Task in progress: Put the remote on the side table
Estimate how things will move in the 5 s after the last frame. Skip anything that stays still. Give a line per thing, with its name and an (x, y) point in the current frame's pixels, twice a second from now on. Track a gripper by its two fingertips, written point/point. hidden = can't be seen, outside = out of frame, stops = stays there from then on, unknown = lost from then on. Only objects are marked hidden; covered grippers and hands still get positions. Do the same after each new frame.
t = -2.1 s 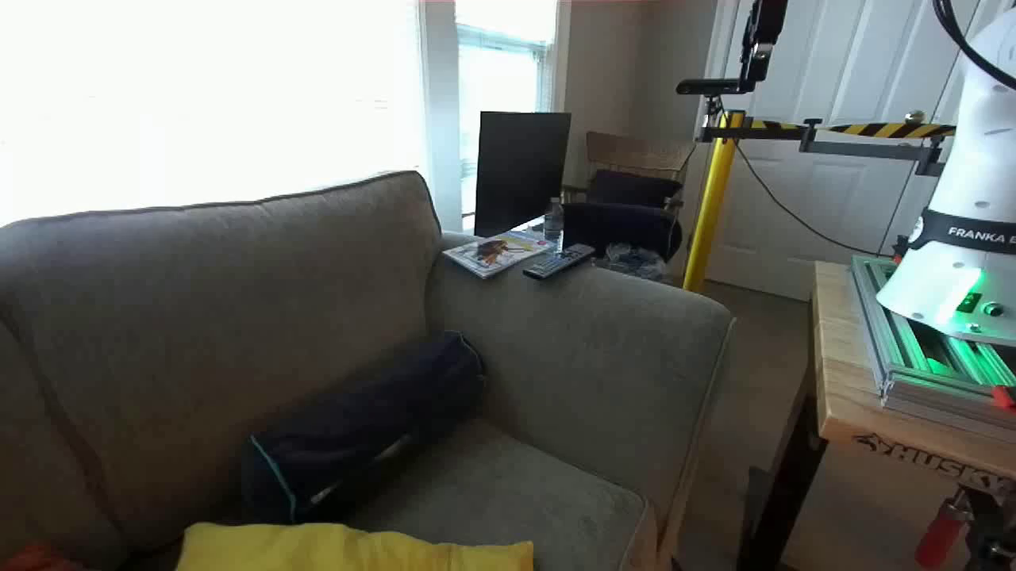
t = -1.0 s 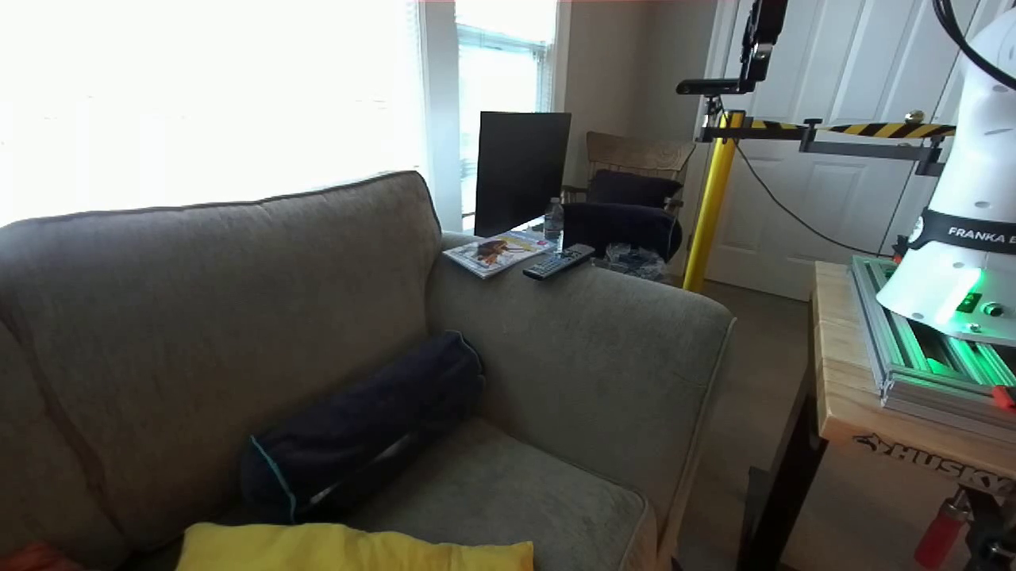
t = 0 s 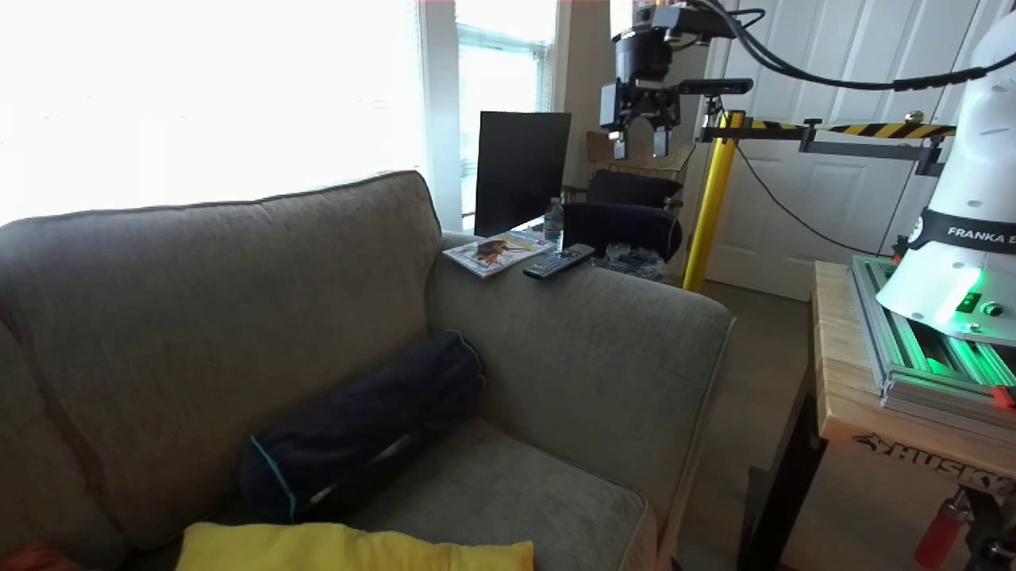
gripper: (658, 157)/(621, 160) (600, 202)/(556, 205) (584, 232)/(540, 231) (582, 252)/(544, 247) (567, 258)/(538, 250) (561, 256)/(535, 251) (568, 247)/(539, 244) (584, 258)/(551, 256) (580, 262)/(546, 255) stops

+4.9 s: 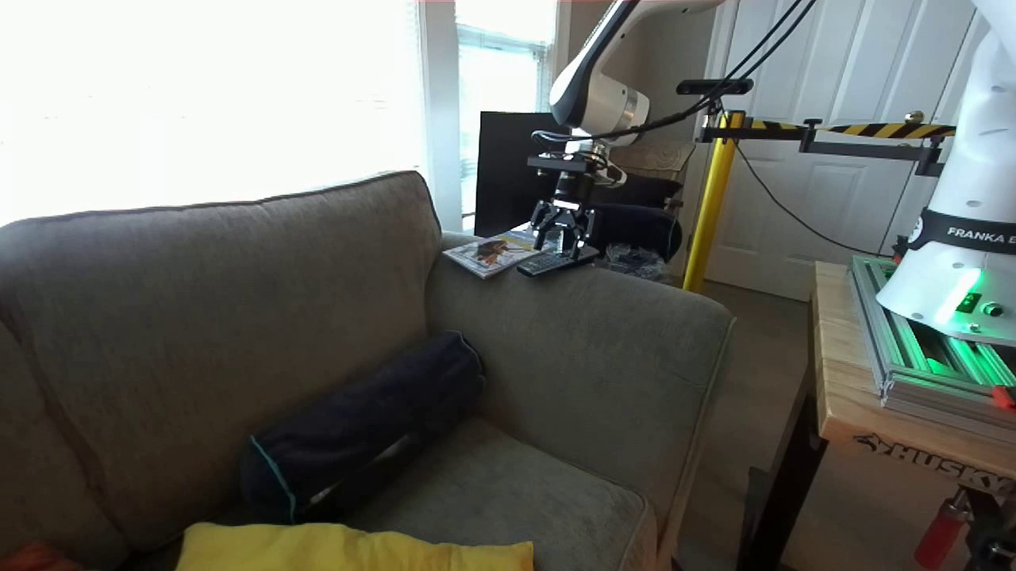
black remote control: (557, 260) (557, 260) (559, 262) (559, 262) (558, 261) (553, 251) (553, 239) (553, 238) (553, 219) (551, 172) (548, 138)
gripper: (573, 259)/(539, 250) (579, 264)/(546, 256) (573, 269)/(554, 263) (572, 268)/(554, 263) (572, 268)/(554, 263) (562, 258)/(547, 252) (563, 242)/(550, 237) (563, 244)/(549, 239) (565, 238)/(551, 232) (565, 175)/(549, 169) (548, 146)/(531, 138)

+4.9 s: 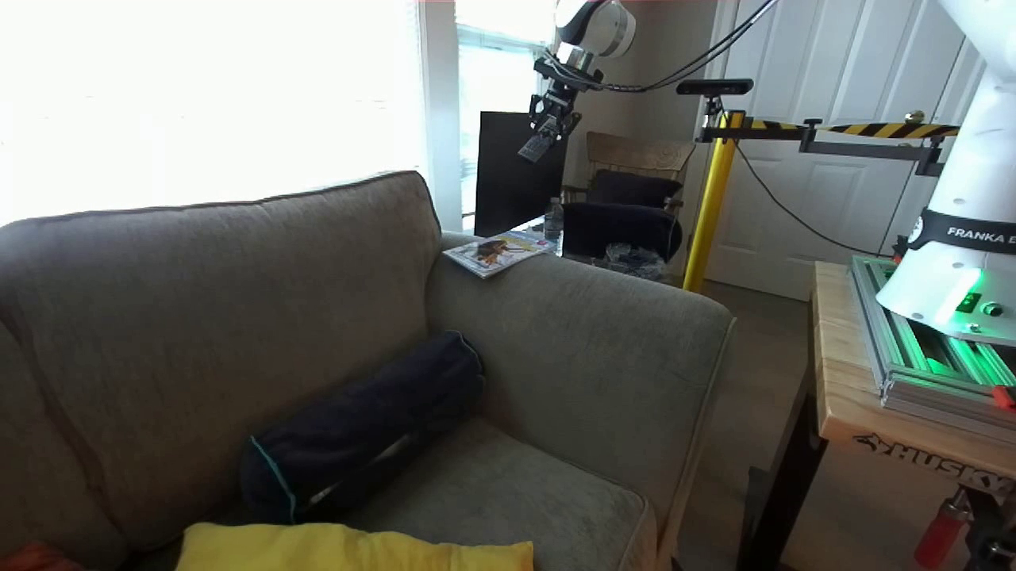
black remote control: (549, 138) (545, 139) (555, 148) (559, 175) (561, 201) (564, 213) (570, 221) (583, 245) (591, 263) hidden hidden
gripper: (551, 147)/(534, 139) (547, 148)/(530, 140) (557, 152)/(539, 147) (572, 176)/(554, 176) (566, 206)/(552, 210) (569, 209)/(555, 215) (573, 217)/(560, 223) (588, 244)/(577, 251) (594, 267)/(585, 275) (588, 271)/(581, 282) (585, 272)/(579, 283)

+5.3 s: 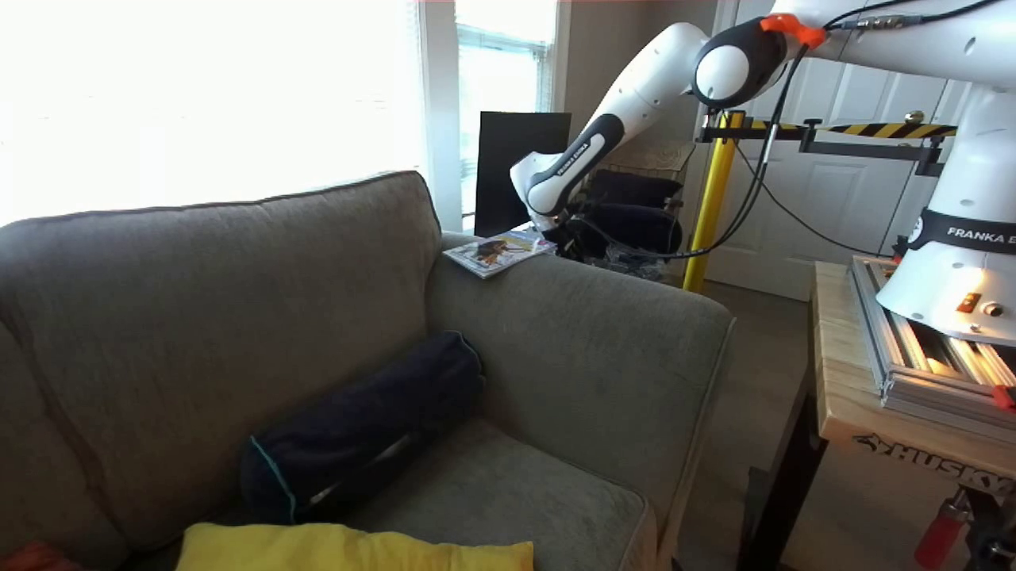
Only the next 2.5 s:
gripper: (586, 270)/(578, 285) (582, 253)/(571, 270) (563, 214)/(550, 229) (543, 198)/(531, 211) (563, 178)/(548, 185) (600, 163)/(585, 168)

